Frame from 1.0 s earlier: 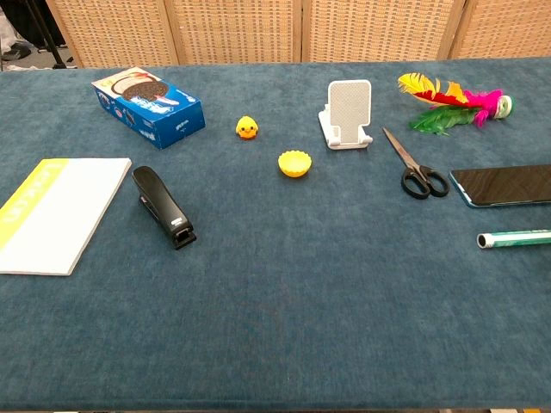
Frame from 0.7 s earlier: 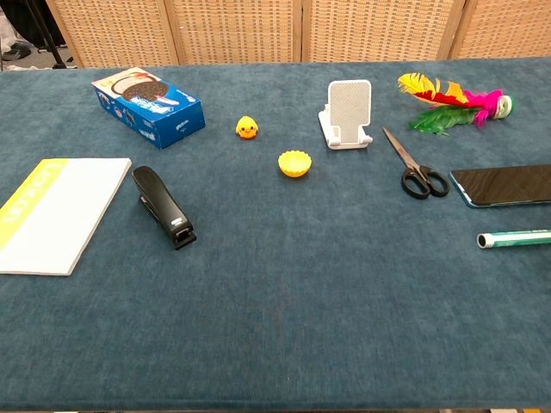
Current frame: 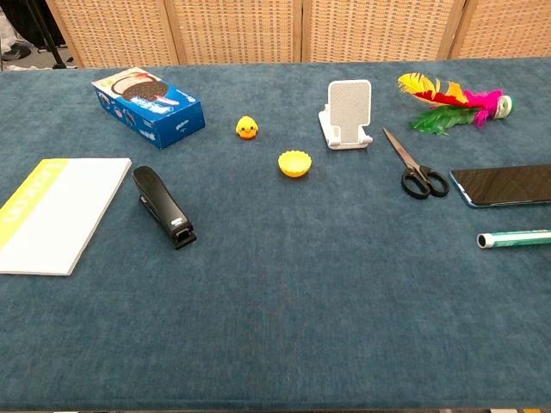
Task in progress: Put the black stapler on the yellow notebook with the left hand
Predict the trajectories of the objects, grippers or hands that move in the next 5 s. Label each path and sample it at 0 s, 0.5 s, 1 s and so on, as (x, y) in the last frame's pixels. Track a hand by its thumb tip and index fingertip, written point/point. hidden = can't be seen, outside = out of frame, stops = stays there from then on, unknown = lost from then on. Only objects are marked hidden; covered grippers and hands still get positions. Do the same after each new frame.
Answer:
black stapler: (164, 207) (164, 207) (164, 207) (164, 207) (164, 207) (164, 207) (164, 207) (164, 207) (163, 208) (161, 195) (122, 167)
left five-fingered robot hand: outside outside (0, 127)/(73, 55) (77, 157)/(150, 97) (133, 193)/(199, 145) (154, 209)/(208, 181) (147, 217)/(195, 201) (139, 218)/(185, 202) (149, 216)/(180, 213) (154, 199)/(179, 197) (112, 171)/(141, 171)

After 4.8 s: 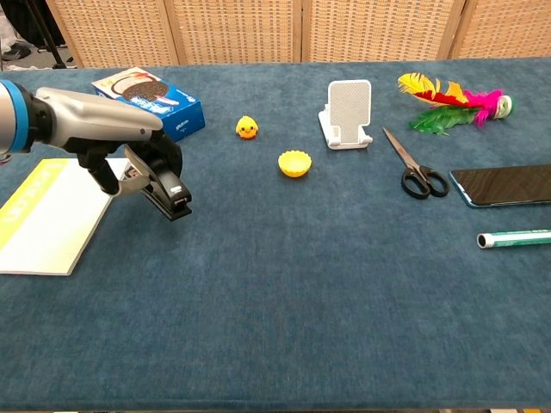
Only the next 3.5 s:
black stapler: (157, 176) (70, 153) (14, 159) (7, 172) (9, 184) (28, 192) (36, 195) (36, 195)
left five-fingered robot hand: (148, 181)/(175, 178) (59, 157)/(91, 159) (5, 165)/(34, 166) (0, 179)/(25, 177) (3, 191)/(27, 185) (7, 196)/(47, 170) (0, 168)/(48, 112) (0, 133)/(40, 67)

